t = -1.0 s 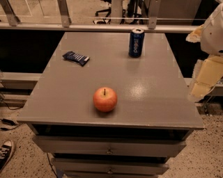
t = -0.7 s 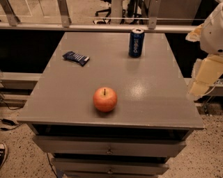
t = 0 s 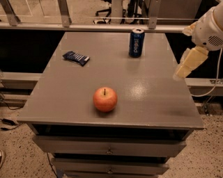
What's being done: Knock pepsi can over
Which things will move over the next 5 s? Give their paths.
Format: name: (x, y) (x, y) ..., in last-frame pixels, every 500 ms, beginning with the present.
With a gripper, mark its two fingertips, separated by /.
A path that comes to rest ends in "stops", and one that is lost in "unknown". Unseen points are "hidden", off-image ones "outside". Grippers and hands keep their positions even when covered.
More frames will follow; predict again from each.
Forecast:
blue Pepsi can: (137, 43) (137, 43) (137, 43) (137, 43) (137, 43) (135, 43) (135, 43) (142, 40) (156, 35) (163, 48) (164, 63)
white robot gripper with yellow fingers: (177, 78)/(183, 32) (161, 63)/(176, 28) (149, 54)/(168, 26) (141, 51)/(159, 27) (132, 50)/(149, 30) (127, 46)/(137, 34) (130, 43)/(135, 36) (137, 42)/(141, 33) (151, 40)/(153, 29) (160, 56)/(157, 41) (163, 74)/(154, 58)

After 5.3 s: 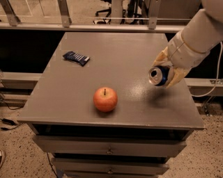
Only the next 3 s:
blue Pepsi can: (164, 73) (159, 89) (159, 94) (161, 96) stops
white robot gripper with yellow fingers: (166, 86)/(152, 70) (164, 102)/(148, 85) (165, 106)/(147, 90) (179, 114)/(139, 81) (184, 116)/(138, 76) (186, 112)/(147, 68) (193, 103)/(167, 55)

